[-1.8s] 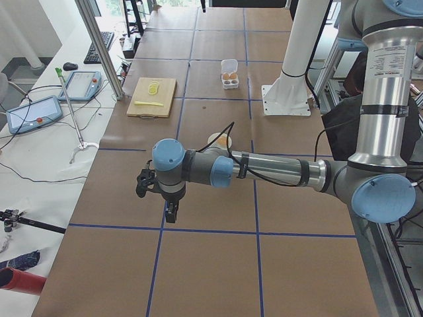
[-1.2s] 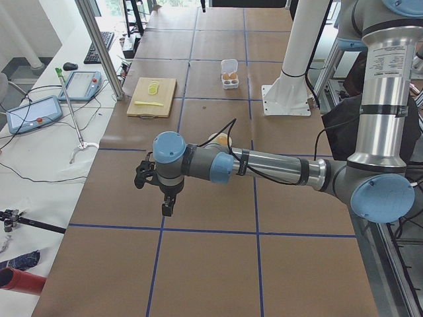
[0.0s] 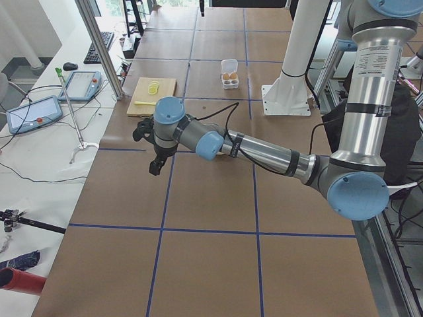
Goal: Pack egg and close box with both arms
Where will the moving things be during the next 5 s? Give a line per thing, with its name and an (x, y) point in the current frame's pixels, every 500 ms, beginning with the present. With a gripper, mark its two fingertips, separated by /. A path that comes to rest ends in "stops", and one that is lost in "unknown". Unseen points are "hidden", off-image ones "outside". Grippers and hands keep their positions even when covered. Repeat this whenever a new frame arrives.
robot's left gripper: (157, 172)/(170, 155) (151, 158)/(167, 143) (176, 143)/(187, 126) (198, 137)/(201, 121) (211, 138)/(211, 126) (220, 140)/(221, 131) (221, 140)/(223, 133) (219, 144)/(222, 136) (219, 145)/(222, 137) stops

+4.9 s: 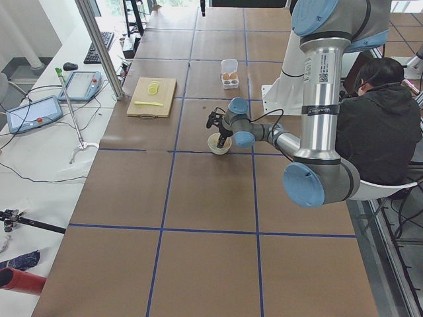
brown egg: (222, 143) (216, 136) (209, 129) (203, 123) (198, 93) (207, 79) (220, 76) (224, 77) (227, 77) (228, 80) (229, 83)
robot's left gripper: (218, 147)/(221, 140) (218, 146)/(220, 140) (205, 137)/(209, 131) (196, 109)/(203, 104) (194, 82)/(201, 78) (210, 77)/(217, 74) (221, 73)/(227, 71) (225, 73)/(231, 71) (227, 74)/(233, 71) (226, 75)/(237, 70) (222, 73)/(235, 68)

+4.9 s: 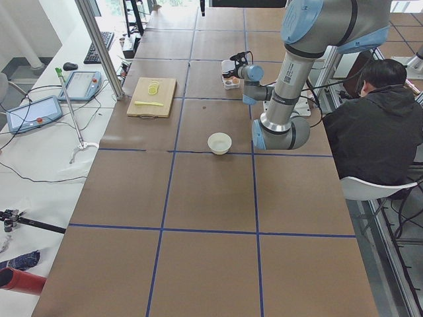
robot's left gripper: (224, 74)/(236, 69) (205, 75)/(218, 70) (176, 89)/(190, 81) (150, 128)/(163, 117) (145, 195)/(156, 178) (172, 219)/(179, 197) (175, 219)/(182, 197) (173, 217)/(180, 195) stops
robot's right gripper: (204, 17)/(204, 11) (203, 17)/(202, 11) (195, 14)/(195, 8) (193, 14)/(194, 8) (192, 21)/(191, 15) (199, 36)/(197, 30) (214, 52)/(213, 48) (227, 64)/(227, 63) (230, 66)/(230, 65) (230, 67)/(230, 66) (226, 65)/(225, 64)

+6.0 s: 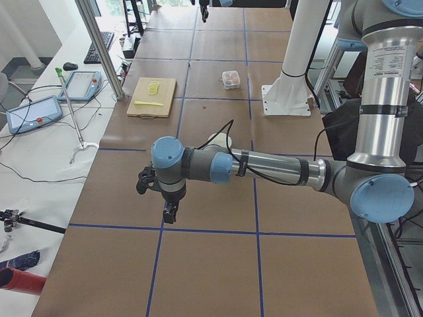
robot's right gripper: (205, 23)/(204, 21) (204, 10)/(202, 5) (208, 8)/(207, 2) stops

